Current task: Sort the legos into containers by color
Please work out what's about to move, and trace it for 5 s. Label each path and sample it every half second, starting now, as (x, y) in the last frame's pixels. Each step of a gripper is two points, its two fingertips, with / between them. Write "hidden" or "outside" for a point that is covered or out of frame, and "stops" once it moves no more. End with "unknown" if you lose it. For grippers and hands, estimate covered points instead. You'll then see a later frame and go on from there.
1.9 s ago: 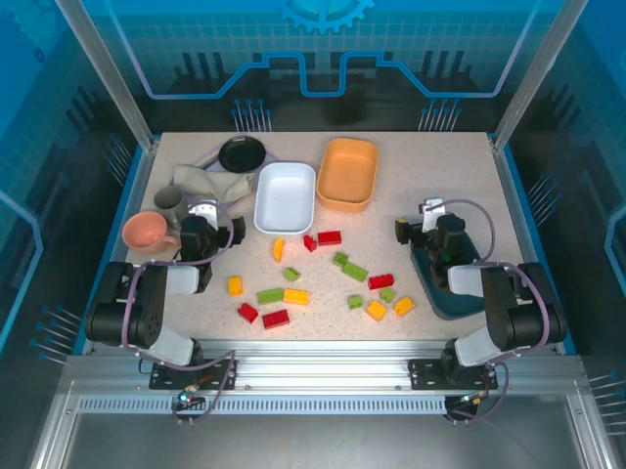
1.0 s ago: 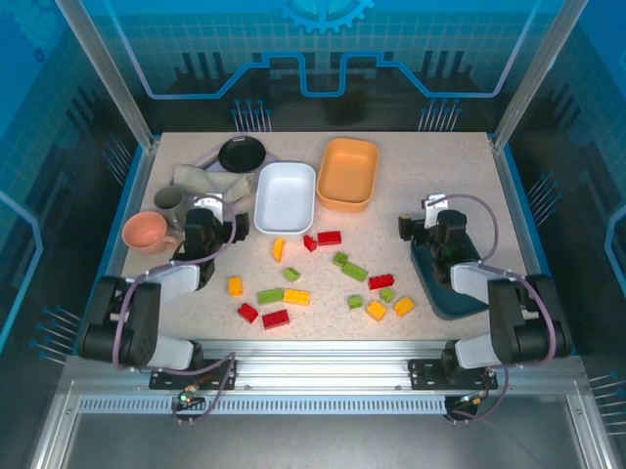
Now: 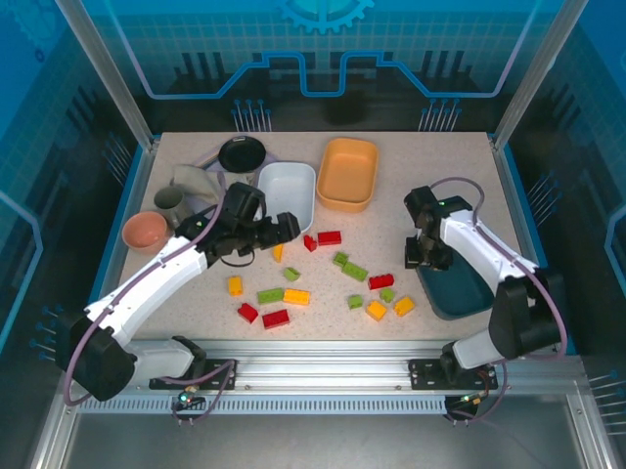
dark teal container: (455, 273) (451, 276) (426, 219) (415, 197) (411, 197) (409, 197) (407, 197) (403, 202) (401, 226) (401, 229) (403, 219)
orange container: (347, 175) (347, 175) (347, 175) (346, 175) (345, 175) (344, 175) (345, 175) (345, 181) (340, 202) (341, 202) (344, 193)
long red brick: (330, 237) (330, 237) (330, 237) (330, 237) (330, 237) (330, 237) (330, 237) (330, 237) (329, 250) (329, 257) (329, 258)
small green brick: (340, 259) (340, 259) (340, 259) (340, 259) (340, 259) (340, 259) (340, 259) (340, 259) (339, 264) (336, 270) (335, 272)
robot's left gripper: (261, 240)/(293, 229) (266, 251)/(296, 240) (265, 251)/(295, 241) (269, 223)/(299, 214) (271, 219)/(301, 211) (268, 218)/(298, 209) (268, 219)/(298, 210) (269, 220)/(298, 212) (268, 224)/(298, 216) (267, 229)/(296, 221) (266, 229)/(296, 221)
robot's right gripper: (414, 267)/(432, 268) (419, 269)/(420, 269) (400, 198)/(401, 198) (377, 186)/(386, 190) (373, 184)/(387, 190) (367, 175)/(389, 183) (365, 185)/(384, 191) (369, 195)/(376, 196) (366, 218)/(370, 219) (367, 220)/(377, 221) (368, 194)/(382, 197)

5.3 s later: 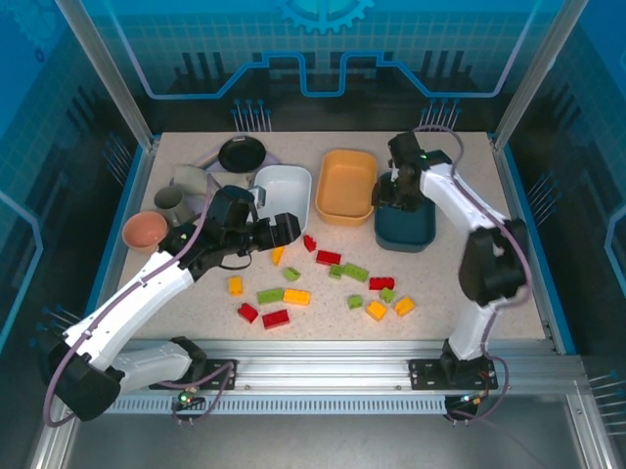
long red brick: (381, 283) (381, 283) (381, 277) (381, 271) (345, 197) stops
yellow brick: (403, 306) (403, 306) (403, 306) (403, 306) (403, 306) (403, 306) (403, 306) (403, 299) (402, 265) (401, 231) hidden
robot's left gripper: (268, 236)/(297, 228) (277, 280)/(306, 277) (281, 282)/(309, 278) (280, 282)/(309, 278) (269, 271)/(298, 264) (266, 273)/(295, 266) (303, 283)/(332, 287) (325, 290)/(351, 298) (323, 287)/(350, 294) (293, 251)/(323, 244) (250, 298)/(281, 286)
robot's right gripper: (378, 204)/(396, 207) (373, 282)/(406, 281) (368, 286)/(399, 285) (373, 285)/(395, 284) (336, 206)/(357, 206) (337, 197)/(364, 197) (403, 292)/(428, 305) (401, 296)/(418, 315) (406, 290)/(412, 296) (404, 211)/(411, 215) (388, 205)/(411, 213)

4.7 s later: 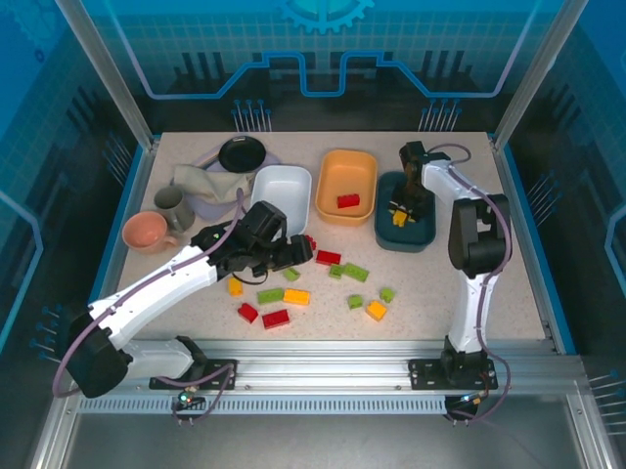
small green brick: (291, 274) hidden hidden (288, 280) (287, 282) (285, 282) (276, 222) stops
robot's left gripper: (276, 264)/(306, 254) (257, 292)/(287, 283) (283, 271)/(307, 278) (284, 273)/(305, 281) (284, 276)/(299, 281) (284, 276)/(294, 279) (276, 215)/(287, 215) (270, 212)/(286, 210) (264, 204)/(288, 196) (246, 279)/(270, 268) (199, 300)/(222, 283)
robot's right gripper: (395, 213)/(408, 219) (375, 201)/(399, 206) (365, 267)/(388, 266) (369, 275)/(392, 276) (366, 276)/(388, 277) (366, 276)/(388, 278) (351, 258)/(372, 259) (355, 246)/(380, 249) (376, 274)/(402, 279) (344, 287)/(370, 281) (278, 340)/(296, 311)

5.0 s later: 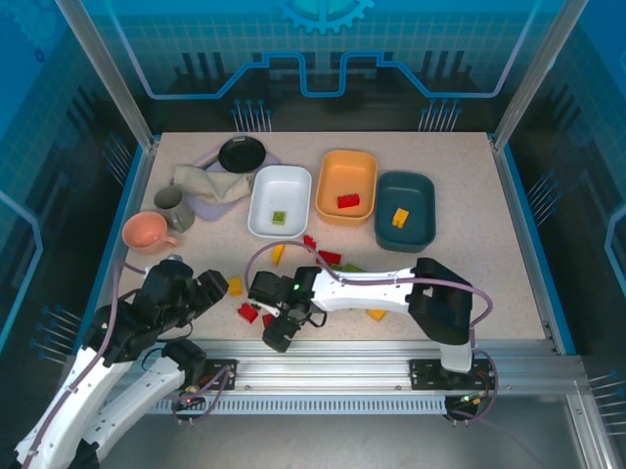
long red brick: (276, 319) hidden (276, 319) hidden (346, 185) (344, 188) hidden (344, 188) stops
long green brick: hidden hidden hidden (270, 290) (270, 290) (270, 290) (270, 290) (270, 290) (270, 290) (271, 291) (273, 258)
robot's left gripper: (199, 300)/(222, 283) (188, 306)/(210, 288) (189, 306)/(211, 288) (211, 290)/(232, 274) (249, 265)/(271, 252) (255, 256)/(277, 244) (246, 265)/(271, 256) (249, 289)/(268, 276) (263, 296)/(273, 277) (267, 300)/(273, 284) (265, 278)/(270, 268)
robot's right gripper: (278, 339)/(296, 311) (273, 332)/(279, 306) (273, 324)/(277, 310) (283, 268)/(289, 260) (340, 181)/(349, 181) (335, 183)/(353, 186) (330, 185)/(348, 183) (327, 291)/(344, 280) (323, 301)/(341, 286) (322, 302)/(339, 287) (329, 288)/(348, 275)

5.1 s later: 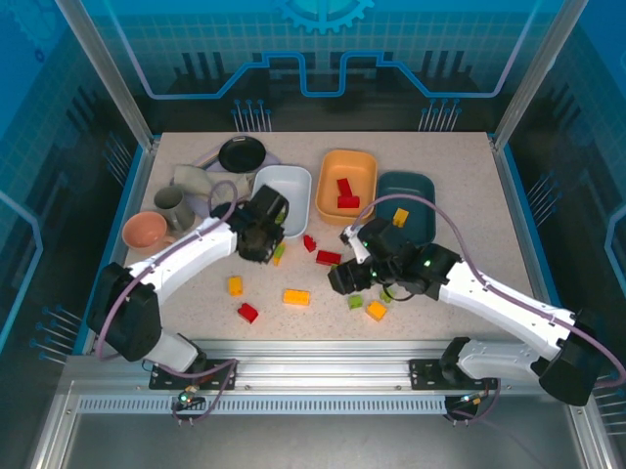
yellow brick: (235, 285) (235, 285) (235, 285) hidden hidden hidden hidden (407, 226) (410, 230) (410, 232) hidden
long green brick: (274, 247) (288, 202) (291, 209) (291, 209) (291, 209) (291, 209) (291, 209) (291, 209) hidden hidden hidden
robot's left gripper: (268, 253)/(274, 244) (283, 204)/(292, 198) (267, 204)/(289, 192) (174, 257)/(196, 235) (161, 287)/(183, 265) (173, 292)/(196, 274) (249, 259)/(270, 244) (321, 243)/(346, 236) (315, 249)/(341, 244) (293, 255)/(319, 243) (297, 257)/(316, 245)
robot's right gripper: (333, 278)/(353, 267) (331, 233)/(352, 232) (313, 263)/(335, 255) (237, 291)/(263, 279) (222, 295)/(246, 286) (234, 286)/(244, 282) (344, 214)/(356, 214) (412, 228)/(422, 230) (400, 219)/(421, 225) (373, 215)/(397, 216) (372, 251)/(395, 250)

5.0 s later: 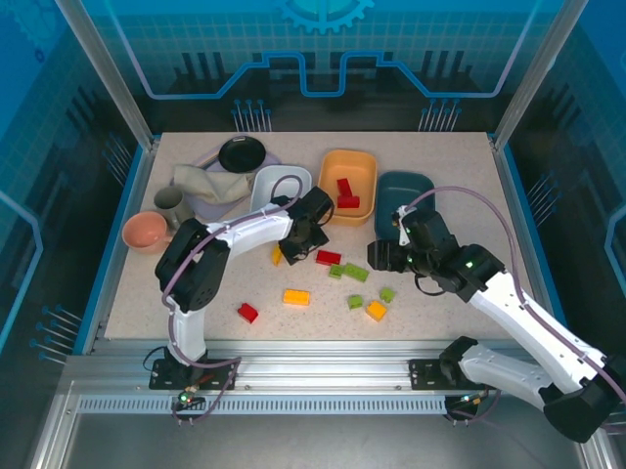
robot's left gripper: (297, 257)/(316, 245) (306, 246)/(313, 242) (313, 234)/(319, 231) (325, 193)/(332, 191) (327, 199)/(347, 194) (287, 211)/(311, 202) (291, 269)/(316, 262) (319, 278)/(343, 284) (331, 272)/(342, 276) (319, 254)/(330, 256) (282, 205)/(291, 202)
robot's right gripper: (372, 251)/(395, 250) (373, 254)/(397, 253) (378, 249)/(401, 249) (384, 231)/(406, 235) (383, 240)/(406, 243) (372, 258)/(395, 255) (365, 275)/(389, 269) (388, 283)/(412, 280) (392, 287)/(416, 285) (381, 283)/(405, 280) (340, 253)/(363, 246)

